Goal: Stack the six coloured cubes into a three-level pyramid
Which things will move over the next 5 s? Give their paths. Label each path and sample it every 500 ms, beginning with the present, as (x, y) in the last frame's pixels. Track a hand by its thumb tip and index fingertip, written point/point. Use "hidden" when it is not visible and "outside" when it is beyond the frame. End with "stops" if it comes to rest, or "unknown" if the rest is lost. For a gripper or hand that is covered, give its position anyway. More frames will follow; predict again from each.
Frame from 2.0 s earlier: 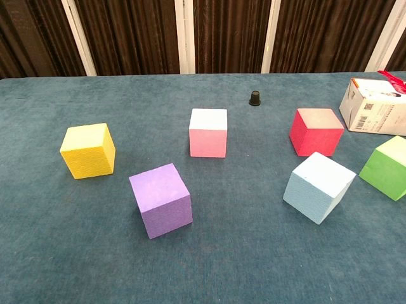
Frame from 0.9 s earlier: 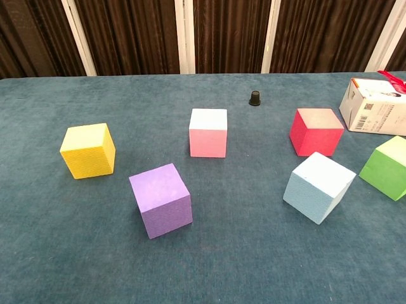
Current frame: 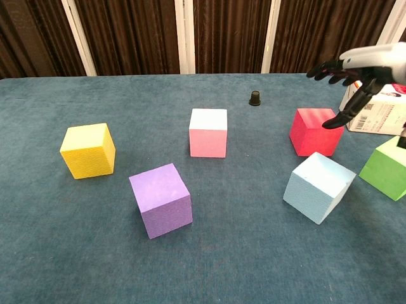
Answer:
red cube: (316, 132) (316, 132) (316, 132) (316, 132) (316, 132) (315, 132) (307, 125) (277, 127) (270, 130) (262, 127) (254, 129)
right robot hand: (324, 125)/(308, 75) (317, 134)/(300, 89) (321, 136)/(303, 97) (323, 138)/(305, 103) (318, 138)/(302, 109) (315, 134)/(302, 110) (307, 125)/(295, 101) (275, 128)/(264, 104) (266, 132)/(256, 107) (257, 128)/(250, 104) (247, 130)/(243, 106)

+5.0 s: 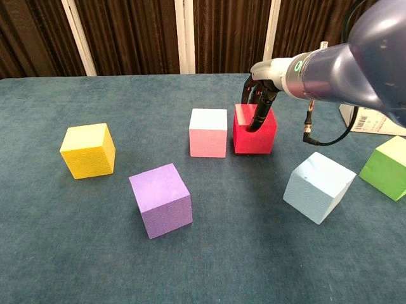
red cube: (254, 129) (248, 130) (246, 131) (245, 133) stops
right robot hand: (247, 130)/(243, 106) (240, 131)/(237, 108) (237, 132)/(234, 108) (235, 134)/(233, 110) (235, 135)/(233, 111) (236, 136)/(232, 110) (237, 137)/(230, 106) (246, 128)/(236, 87) (337, 89)/(328, 34) outside outside

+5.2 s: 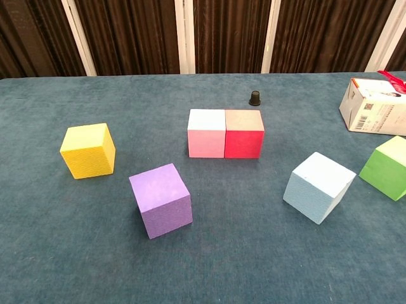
yellow cube: (89, 151) (89, 151) (89, 151) (90, 148) (96, 145) (101, 140) (125, 118) (145, 117) (160, 123) (168, 126) (172, 129)
left robot hand: outside (69, 151)/(86, 104) (78, 158)/(91, 115) (77, 155)/(89, 119) (85, 152)/(96, 120) (90, 147)/(100, 117) (113, 122)/(125, 93) (132, 122)/(145, 93) (148, 127)/(160, 99) (158, 132)/(168, 103) (164, 135)/(174, 106)

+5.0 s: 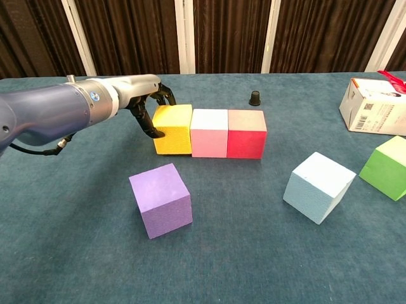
right robot hand: outside outside outside outside outside outside outside (405, 158)/(383, 107) (405, 163)/(391, 111) (405, 170)/(389, 119) (405, 177)/(383, 127)
left robot hand: (164, 135)/(174, 106) (164, 136)/(174, 107) (164, 137)/(174, 108) (166, 138)/(177, 110) (166, 141)/(178, 110) (168, 115)/(183, 69) outside outside outside outside outside

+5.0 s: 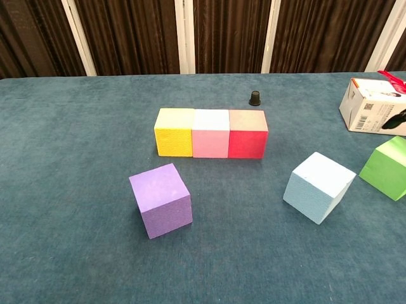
green cube: (393, 167) (392, 167) (392, 167) (390, 160) (385, 143) (368, 123) (331, 106) (293, 90) (264, 92) (243, 99) (233, 100)
right robot hand: (405, 177)/(383, 127) (405, 177)/(370, 134) (405, 175)/(372, 143) (405, 166)/(374, 141) (404, 147)/(369, 121) (379, 126)/(352, 98) (328, 107)/(317, 80) (284, 90)/(282, 64) (253, 92)/(258, 65) (233, 99)/(237, 73) (223, 101)/(226, 75)

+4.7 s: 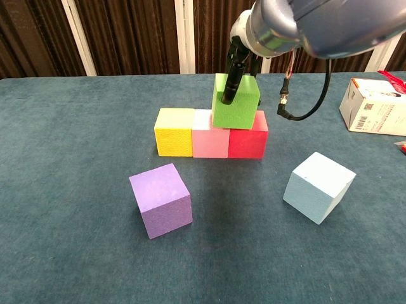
right robot hand: (225, 102)/(228, 76) (221, 100)/(225, 74) (221, 100)/(225, 75) (223, 102)/(226, 76) (224, 103)/(227, 77) (222, 103)/(225, 77) (221, 104)/(224, 78) (221, 105)/(223, 78) (221, 105)/(222, 77) stops

